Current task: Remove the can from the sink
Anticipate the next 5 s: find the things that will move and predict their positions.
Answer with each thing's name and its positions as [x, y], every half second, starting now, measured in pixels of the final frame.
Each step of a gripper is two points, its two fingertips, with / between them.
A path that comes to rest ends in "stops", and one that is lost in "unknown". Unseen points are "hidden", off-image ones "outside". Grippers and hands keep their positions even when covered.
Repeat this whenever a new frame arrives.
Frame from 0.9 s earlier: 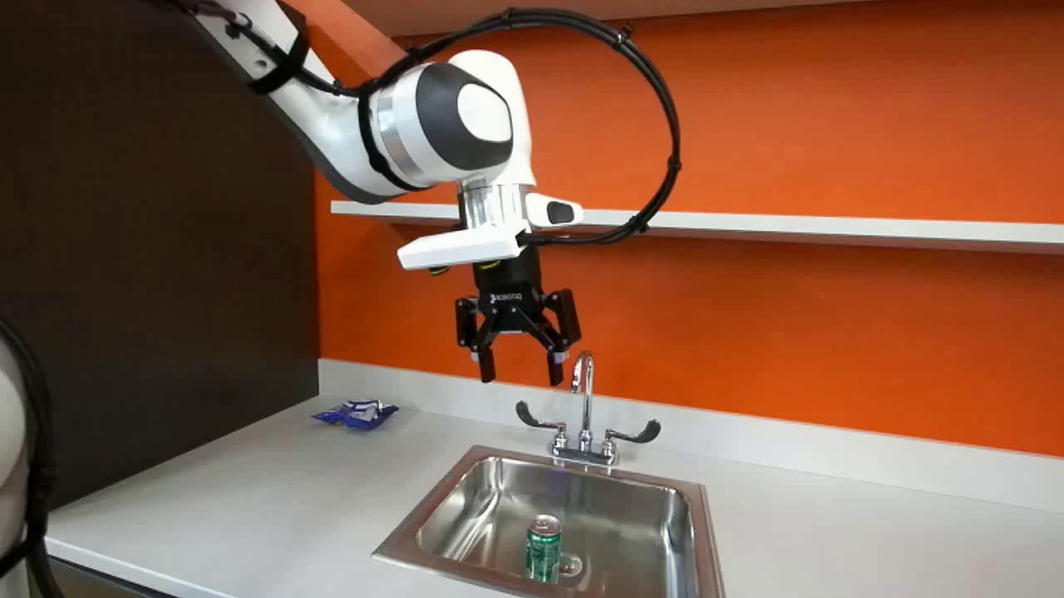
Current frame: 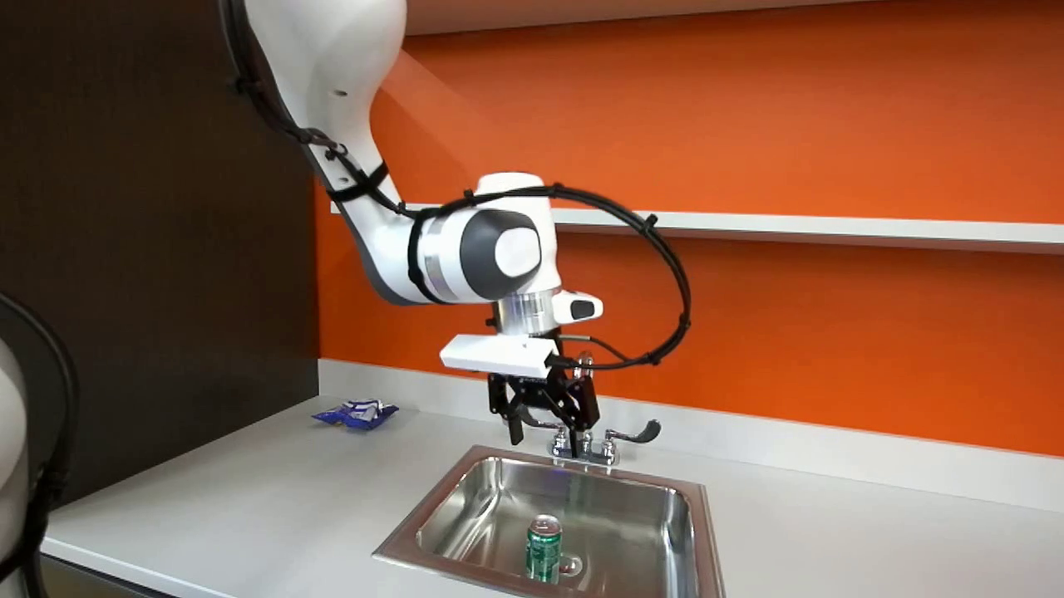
gripper: [577, 454]/[520, 445] [572, 499]/[521, 483] [566, 525]/[518, 506] [566, 535]/[519, 517] [567, 537]/[521, 521] [566, 534]/[520, 520] [562, 539]/[518, 524] [562, 541]/[518, 526] [562, 546]/[521, 532] [558, 548]/[529, 538] [556, 538]/[528, 528]

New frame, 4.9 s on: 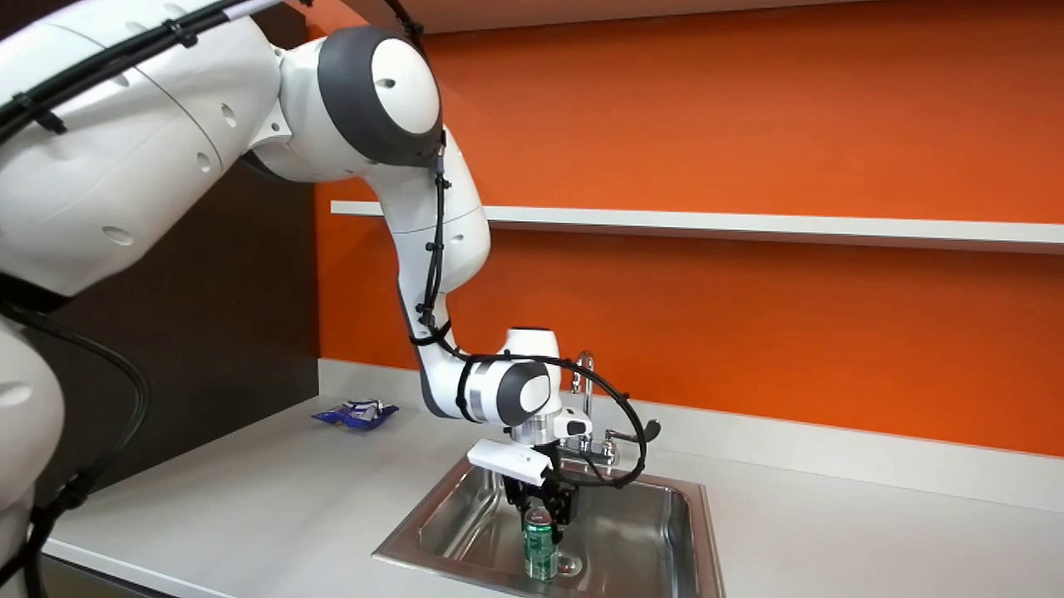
green soda can: [540, 545] [525, 524] [500, 494] [464, 475] [422, 463] [394, 471] [371, 485] stops
gripper: [557, 541]/[528, 531] [544, 519]/[515, 510] [521, 488]/[489, 482] [487, 454]/[453, 454] [441, 447]/[406, 451] [407, 453]/[371, 457] [392, 468]/[356, 473] [394, 468]/[349, 474] [399, 453]/[345, 459] [394, 428]/[341, 430] [381, 427]/[327, 422]

